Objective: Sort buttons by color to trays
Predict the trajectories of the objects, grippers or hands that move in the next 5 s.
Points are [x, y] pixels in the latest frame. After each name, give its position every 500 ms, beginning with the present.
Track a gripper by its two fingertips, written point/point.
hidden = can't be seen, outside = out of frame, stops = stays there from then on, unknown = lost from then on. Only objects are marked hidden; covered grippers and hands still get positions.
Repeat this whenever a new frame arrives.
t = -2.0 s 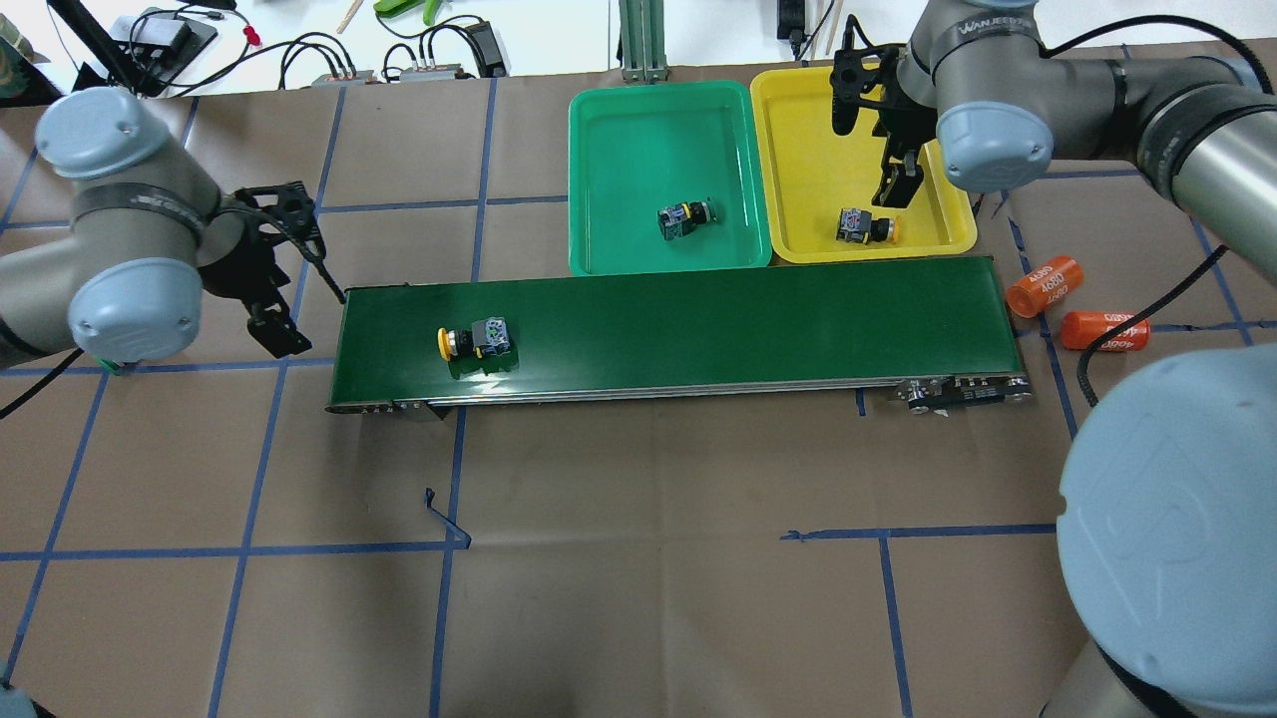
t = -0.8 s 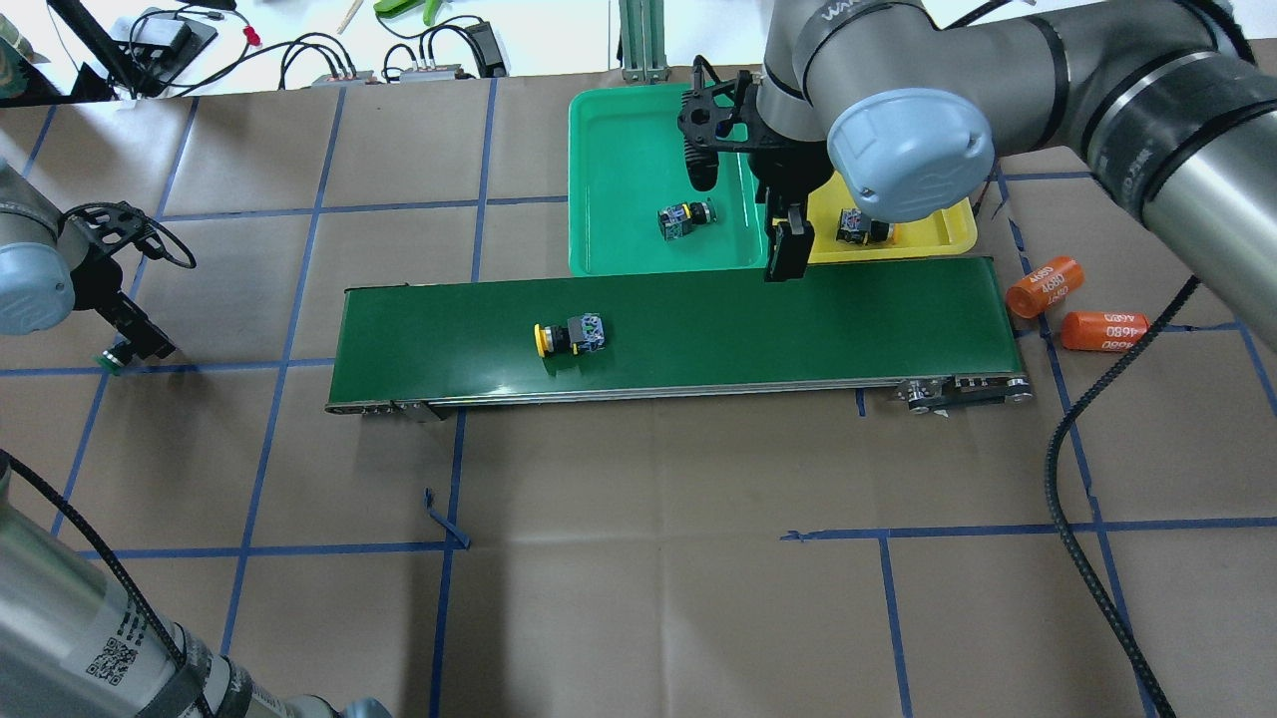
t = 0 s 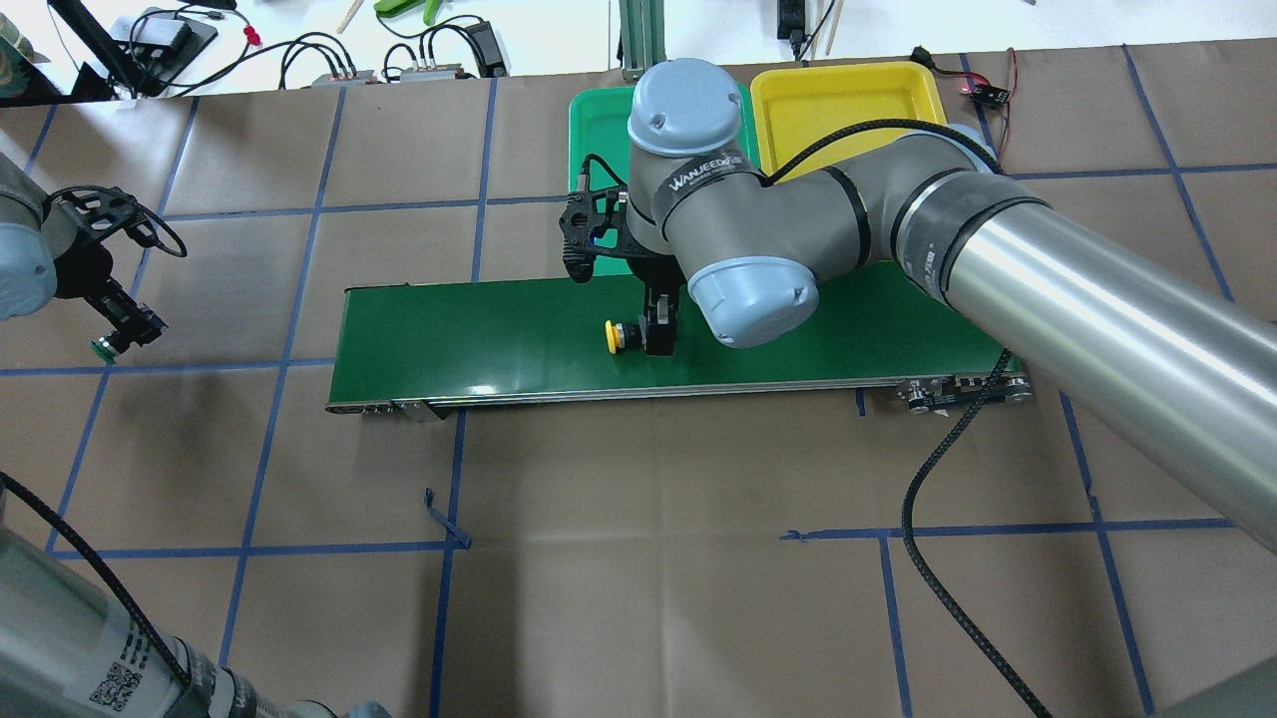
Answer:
yellow push button: [641, 335] [682, 333] [724, 333] [789, 294] [861, 201] [868, 167] [866, 168] [864, 175] [864, 175] hidden [864, 175]
green push button: [124, 337] [249, 281] [384, 283] [421, 317] [460, 325] [502, 324] [542, 321] [583, 318] [625, 317] [667, 317] [709, 315]
robot's left gripper: [146, 323]/[158, 337] [270, 274]/[275, 294] [403, 276]/[401, 299] [442, 310]/[439, 334] [443, 292]/[439, 345] [431, 290]/[447, 346] [389, 296]/[447, 348] [339, 270]/[434, 290] [302, 276]/[410, 269] [310, 275]/[417, 266] [333, 265]/[437, 254]
robot's right gripper: [658, 343]/[660, 274] [671, 367]/[666, 301] [735, 350]/[731, 308] [803, 309]/[798, 278] [871, 212]/[865, 181] [880, 161]/[874, 134] [883, 168]/[874, 128] [898, 169]/[881, 107] [800, 238]/[787, 173] [707, 300]/[699, 233] [704, 331]/[695, 268]

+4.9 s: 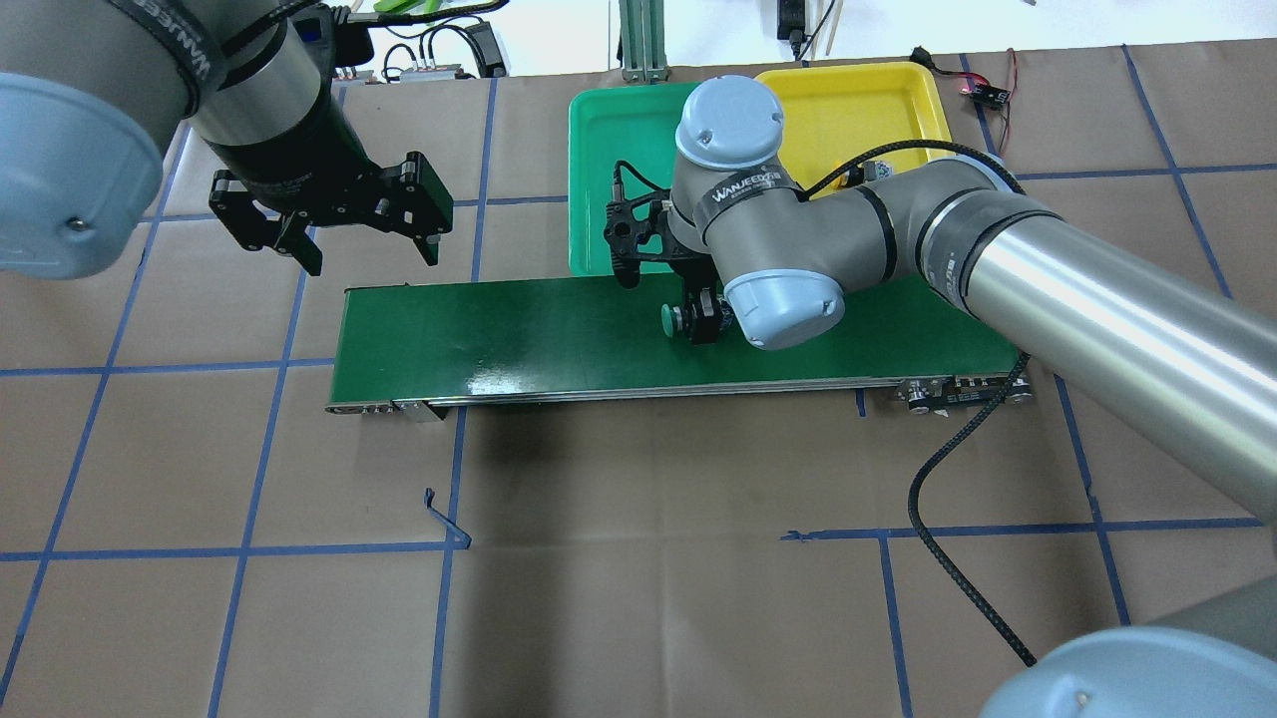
green push button: [696, 317] [740, 309] [792, 285] [779, 215] [765, 144] [719, 141] [674, 164] stops
robot's left gripper: [325, 268]/[430, 257] [352, 259]/[455, 248] [373, 251]/[475, 239] [372, 243]/[474, 231] [370, 237]/[472, 225] [368, 237]/[471, 226] [365, 245]/[469, 234] [366, 243]/[469, 232] [374, 250]/[476, 240] [389, 255]/[491, 248] [394, 247]/[495, 239]
robot's right gripper: [695, 329]/[687, 263] [745, 323]/[736, 266] [800, 294]/[794, 271] [844, 214]/[838, 190] [786, 134]/[781, 111] [705, 159]/[702, 137] [711, 172]/[705, 120] [789, 166]/[789, 103] [903, 173]/[951, 125] [927, 206]/[1025, 186] [892, 263]/[1002, 254]

